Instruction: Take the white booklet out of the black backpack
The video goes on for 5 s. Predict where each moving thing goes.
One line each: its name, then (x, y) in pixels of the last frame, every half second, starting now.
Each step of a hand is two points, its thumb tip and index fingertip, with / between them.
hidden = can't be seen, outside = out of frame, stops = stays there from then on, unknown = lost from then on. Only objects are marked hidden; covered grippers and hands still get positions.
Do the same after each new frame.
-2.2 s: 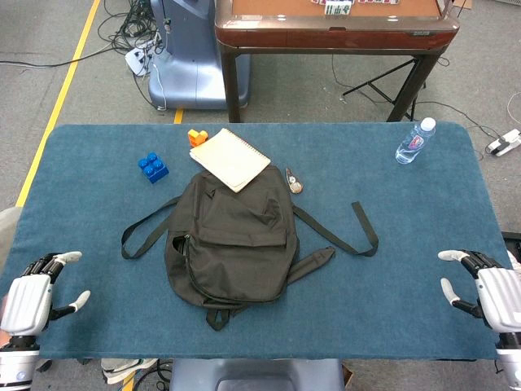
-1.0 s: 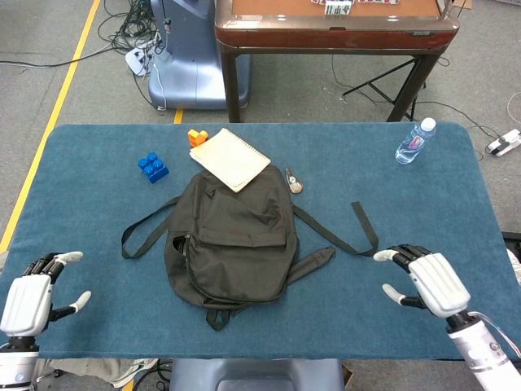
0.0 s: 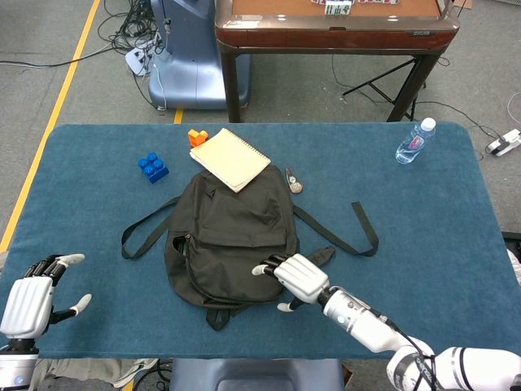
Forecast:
left robot hand: (90, 296)/(84, 257) (85, 296)/(79, 257) (83, 296)/(77, 257) (88, 294)/(81, 255) (125, 283)/(126, 248) (188, 288)/(198, 258) (217, 282)/(229, 254) (219, 266)/(228, 239) (218, 262)/(230, 237) (217, 261)/(228, 235) (215, 259)/(224, 231)
right robot hand: (278, 306)/(253, 272) (260, 309)/(234, 276) (255, 284)/(234, 249) (251, 257)/(242, 245) (263, 224)/(260, 210) (264, 213)/(262, 198) (266, 215)/(263, 199) (270, 210)/(269, 194) (266, 197)/(266, 183) (264, 195)/(264, 181) (268, 193)/(268, 179)

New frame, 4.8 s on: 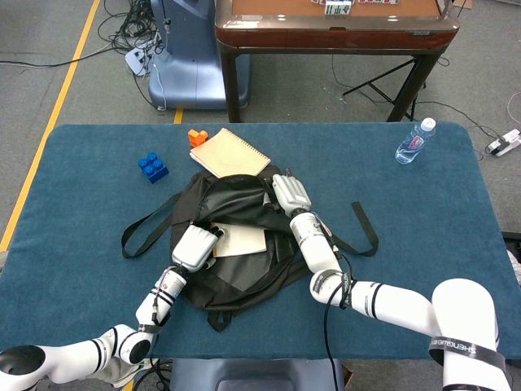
white booklet with yellow spine: (238, 233) (238, 231) (240, 228) (237, 223) (225, 219) (205, 218) (191, 212) (156, 199) (144, 193) (178, 207) (195, 225)
black backpack: (235, 239) (236, 238) (237, 237) (238, 236) (236, 235) (230, 240) (228, 243) (224, 244) stops
left robot hand: (215, 260)/(225, 233) (216, 255)/(224, 231) (220, 248)/(225, 231) (218, 241)/(217, 226) (204, 231)/(200, 222) (180, 229)/(175, 222) (168, 211)/(151, 218) (138, 182)/(123, 194) (146, 180)/(131, 191) (187, 208)/(175, 210) (205, 231)/(197, 216)
right robot hand: (266, 194)/(266, 180) (271, 192)/(271, 178) (275, 189)/(275, 177) (279, 187)/(280, 175) (282, 190)/(283, 178) (277, 192)/(278, 182) (274, 200)/(275, 189) (262, 242)/(261, 219) (277, 268)/(261, 226) (299, 253)/(286, 209) (325, 240)/(315, 196)

